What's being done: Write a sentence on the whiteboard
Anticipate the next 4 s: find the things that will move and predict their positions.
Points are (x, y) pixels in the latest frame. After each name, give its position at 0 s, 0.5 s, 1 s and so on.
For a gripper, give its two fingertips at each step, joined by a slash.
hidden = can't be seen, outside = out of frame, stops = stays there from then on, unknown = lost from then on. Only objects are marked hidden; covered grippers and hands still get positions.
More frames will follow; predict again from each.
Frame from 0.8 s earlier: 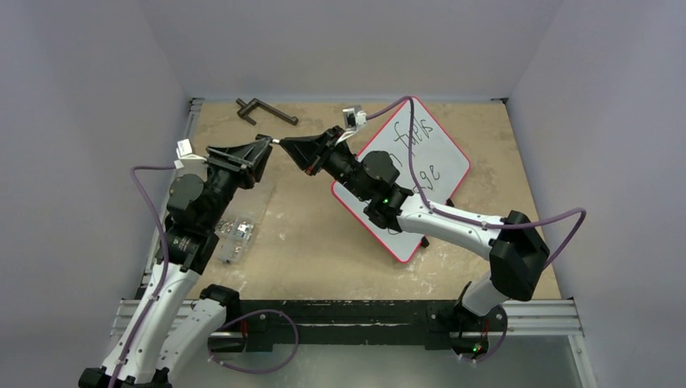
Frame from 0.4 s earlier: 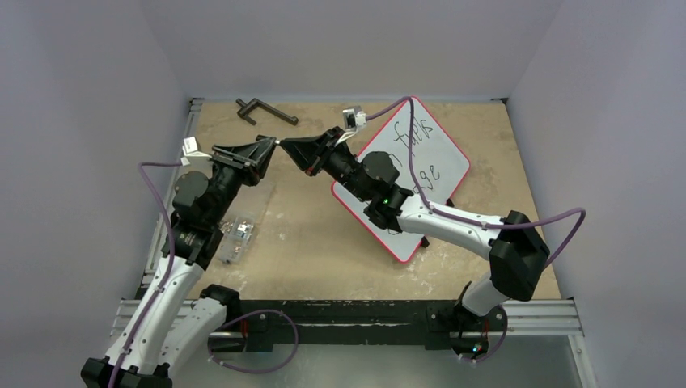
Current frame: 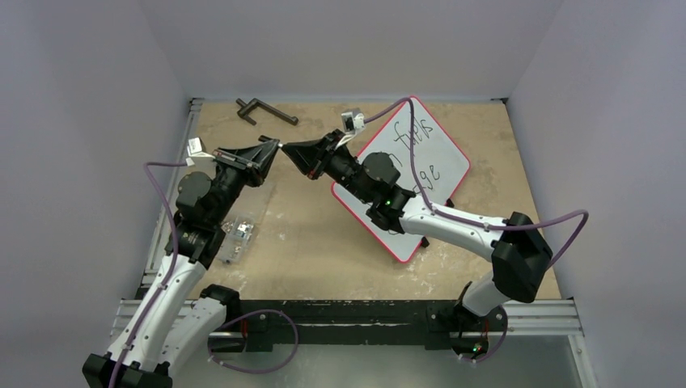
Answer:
white marker with black cap: (286, 147) (276, 171) (271, 200) (278, 229) (282, 239) stops
robot's left gripper: (276, 142)/(276, 141) (265, 159)/(265, 158) (264, 190)/(265, 189) (277, 219)/(279, 219) (273, 226)/(295, 221) (257, 206)/(290, 200) (225, 187)/(262, 186) (221, 189)/(259, 191) (222, 189)/(260, 191)
robot's right gripper: (283, 147)/(286, 145) (291, 154)/(321, 141) (333, 153)/(368, 141) (353, 175)/(387, 164) (361, 177)/(396, 167) (365, 177)/(400, 168) (379, 194)/(412, 185) (391, 209)/(423, 204) (392, 213)/(425, 210)

